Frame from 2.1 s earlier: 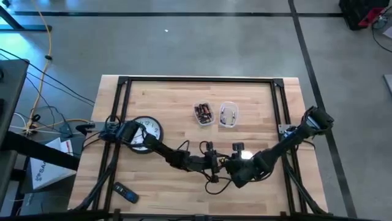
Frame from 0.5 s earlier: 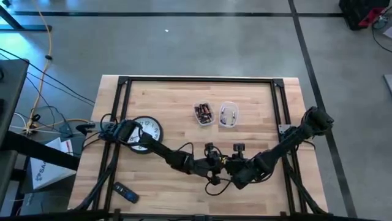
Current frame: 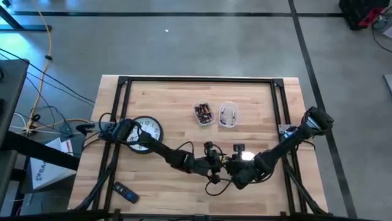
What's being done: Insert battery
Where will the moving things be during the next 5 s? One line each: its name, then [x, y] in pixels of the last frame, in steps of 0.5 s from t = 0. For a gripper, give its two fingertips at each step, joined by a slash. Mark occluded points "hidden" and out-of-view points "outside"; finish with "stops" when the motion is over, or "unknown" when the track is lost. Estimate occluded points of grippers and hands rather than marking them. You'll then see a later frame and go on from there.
black flashlight with wrist strap: [228, 161] [228, 161] [229, 161] [233, 157] [241, 148] [248, 145] [252, 144] [252, 145] [252, 144] [252, 142] [252, 141]
left gripper: [222, 159]/[222, 165] [222, 159]/[222, 165] [222, 159]/[222, 164] [214, 157]/[214, 163] [195, 156]/[197, 161] [178, 161]/[180, 167] [159, 169]/[161, 177] [136, 177]/[135, 192] [129, 185]/[124, 200] [129, 185]/[123, 199] [127, 188]/[123, 196]
right gripper: [228, 158]/[228, 165] [228, 158]/[228, 165] [228, 158]/[228, 165] [232, 154]/[232, 160] [240, 145]/[240, 151] [247, 141]/[247, 148] [251, 140]/[250, 148] [242, 144]/[240, 157] [216, 176]/[216, 185] [188, 185]/[187, 193] [184, 182]/[183, 190]

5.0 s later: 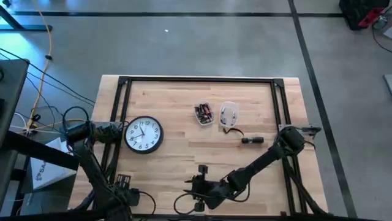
black remote control: hidden hidden hidden hidden hidden [186, 180] [190, 177] [196, 173] [198, 169] [205, 156] [205, 154]
left gripper: [127, 188]/[123, 196] [130, 186]/[127, 195] [134, 184]/[131, 193] [141, 182]/[139, 191] [166, 178]/[163, 188] [190, 174]/[187, 186] [199, 169]/[196, 183] [205, 164]/[202, 179] [196, 159]/[196, 176] [172, 149]/[178, 161] [174, 146]/[180, 158]
right gripper: [184, 182]/[183, 190] [187, 182]/[185, 191] [189, 183]/[188, 191] [191, 182]/[189, 191] [191, 179]/[190, 188] [191, 176]/[190, 186] [193, 172]/[192, 182] [195, 168]/[194, 179] [198, 165]/[197, 173] [204, 152]/[204, 160] [204, 150]/[204, 158]

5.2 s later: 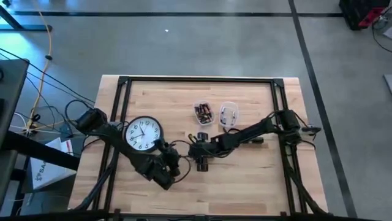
left gripper: [175, 145]/[181, 157] [188, 149]/[193, 161] [195, 150]/[197, 163] [196, 147]/[197, 160] [199, 148]/[198, 158] stops
right gripper: [203, 149]/[203, 158] [207, 149]/[207, 158] [211, 149]/[211, 157] [211, 149]/[210, 157] [211, 149]/[210, 157] [211, 149]/[210, 157] [212, 149]/[211, 157] [215, 149]/[214, 157] [219, 149]/[218, 157] [219, 147]/[218, 157] [225, 126]/[222, 134]

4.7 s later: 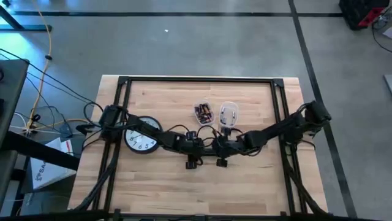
right gripper: [220, 145]/[219, 155] [228, 113]/[224, 120] [228, 112]/[224, 118] [224, 115]/[227, 120] [224, 117]/[228, 121] [224, 117]/[228, 120] [224, 116]/[226, 119] [220, 124]/[222, 128] [214, 139]/[215, 142] [211, 148]/[211, 151] [210, 150]/[210, 153]

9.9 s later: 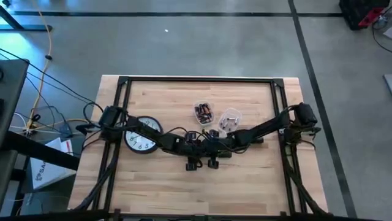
right gripper: [209, 150]/[209, 153] [209, 150]/[209, 153] [209, 150]/[209, 152] [209, 150]/[209, 152] [209, 150]/[209, 153] [208, 150]/[208, 153] [209, 149]/[209, 152] [212, 146]/[212, 149] [226, 130]/[226, 135] [231, 122]/[234, 128] [231, 125]/[234, 129]

